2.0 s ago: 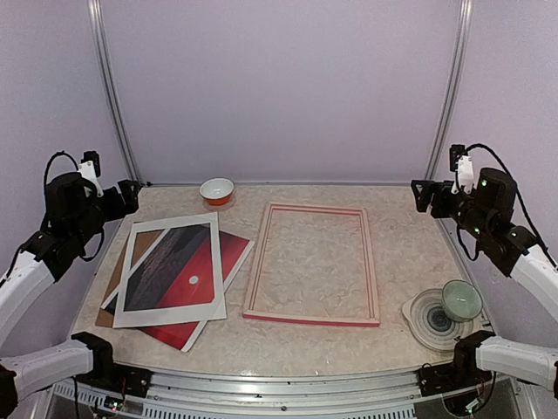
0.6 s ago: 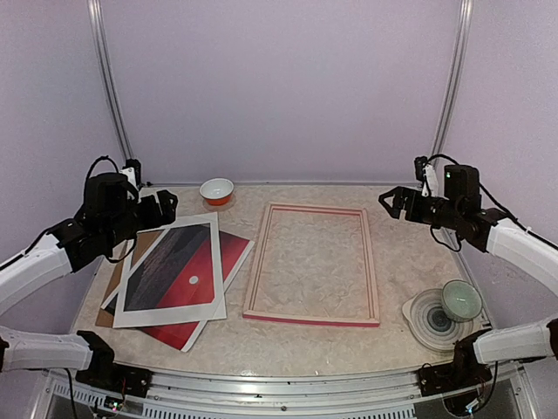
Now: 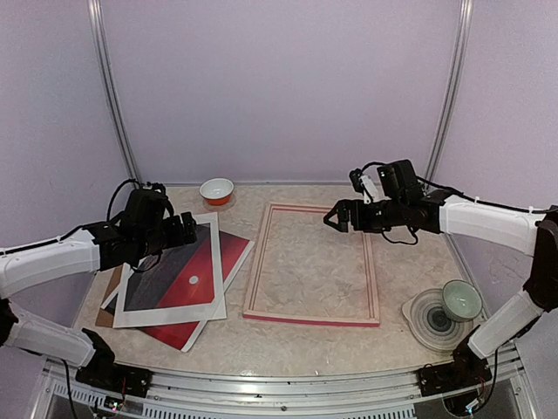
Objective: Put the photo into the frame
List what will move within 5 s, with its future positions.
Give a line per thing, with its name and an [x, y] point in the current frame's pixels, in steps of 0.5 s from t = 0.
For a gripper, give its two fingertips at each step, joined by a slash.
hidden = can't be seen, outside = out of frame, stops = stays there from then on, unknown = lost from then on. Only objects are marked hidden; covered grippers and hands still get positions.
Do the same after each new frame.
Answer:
robot's left gripper: [163, 232]/[195, 224] [158, 252]/[187, 240] [155, 261]/[182, 248] [156, 272]/[182, 258] [161, 275]/[185, 262] [162, 282]/[185, 269] [166, 283]/[188, 271] [168, 285]/[190, 273] [170, 286]/[192, 275] [170, 286]/[193, 275] [176, 287]/[197, 276]
robot's right gripper: [325, 220]/[351, 223] [241, 230]/[270, 230] [214, 247]/[242, 252] [211, 259]/[240, 269] [207, 267]/[236, 280] [210, 268]/[240, 284] [206, 265]/[234, 283] [203, 264]/[228, 284] [203, 264]/[227, 285] [209, 264]/[235, 282] [206, 261]/[234, 279]

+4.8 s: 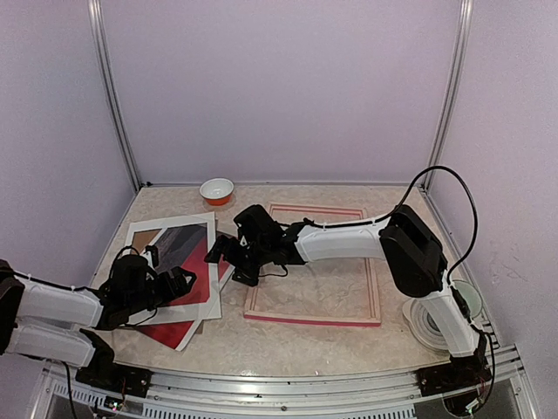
robot's left gripper: [173, 287]/[195, 276] [184, 287]/[204, 275] [169, 262]/[193, 248] [131, 262]/[155, 242] [118, 268]/[141, 248] [124, 270]/[147, 251] [128, 271]/[150, 251] [132, 271]/[154, 251] stops
robot's right gripper: [206, 260]/[233, 278] [204, 262]/[233, 279] [204, 266]/[232, 283] [202, 271]/[230, 288] [202, 272]/[229, 289] [201, 272]/[228, 289] stops

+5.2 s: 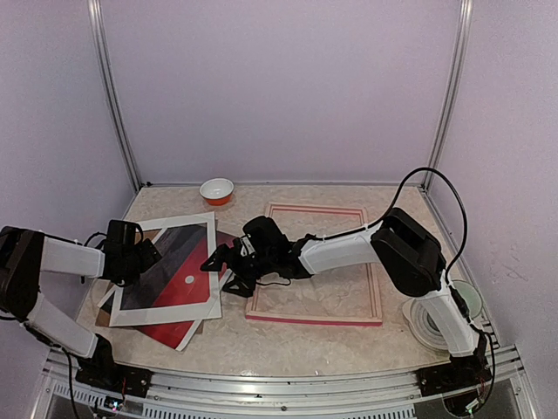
clear acrylic sheet: [166, 270] [166, 270] [166, 268] [166, 267] [166, 267] [166, 267] [168, 266] [171, 266] [175, 265] [193, 263] [216, 262]
robot's left gripper: [136, 270]/[157, 253] [137, 270]/[157, 253] [137, 270]/[158, 253] [138, 270]/[158, 253] [138, 270]/[158, 253] [139, 270]/[159, 253] [139, 270]/[158, 252] [134, 264]/[154, 243] stops
robot's right gripper: [202, 269]/[224, 289] [201, 265]/[220, 285] [200, 259]/[216, 277] [200, 258]/[214, 274] [198, 256]/[209, 270] [202, 259]/[207, 267] [209, 265]/[210, 266] [213, 265]/[213, 265] [217, 257]/[217, 257] [232, 249]/[232, 249] [254, 257]/[254, 257]

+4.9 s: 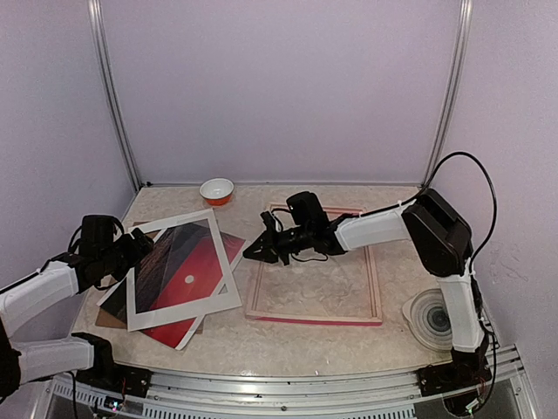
clear acrylic sheet: [208, 263] [236, 260] [257, 258] [275, 258] [287, 259] [292, 258] [298, 258] [304, 258] [307, 259] stops
robot's left gripper: [130, 262]/[151, 241] [133, 255]/[156, 236] [135, 248]/[159, 233] [140, 244]/[165, 231] stops
robot's right gripper: [246, 254]/[246, 254] [271, 249]/[271, 249] [291, 247]/[291, 247] [308, 248]/[308, 248] [319, 249]/[319, 249] [323, 246]/[323, 246] [330, 249]/[330, 249] [335, 251]/[335, 251] [338, 254]/[338, 254] [340, 252]/[340, 252] [342, 252]/[342, 252]

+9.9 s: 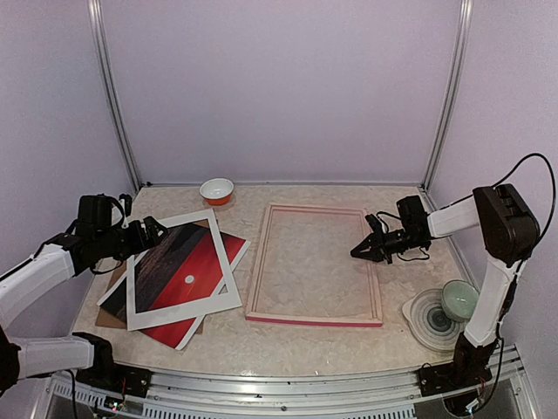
robot's right gripper: [353, 253]/[353, 253] [352, 252]/[353, 252] [351, 250]/[354, 255] [351, 249]/[357, 257] [354, 248]/[362, 256] [362, 249]/[372, 256] [370, 244]/[383, 249] [375, 239]/[389, 241] [368, 246]/[383, 247] [366, 249]/[382, 249] [367, 251]/[383, 250]

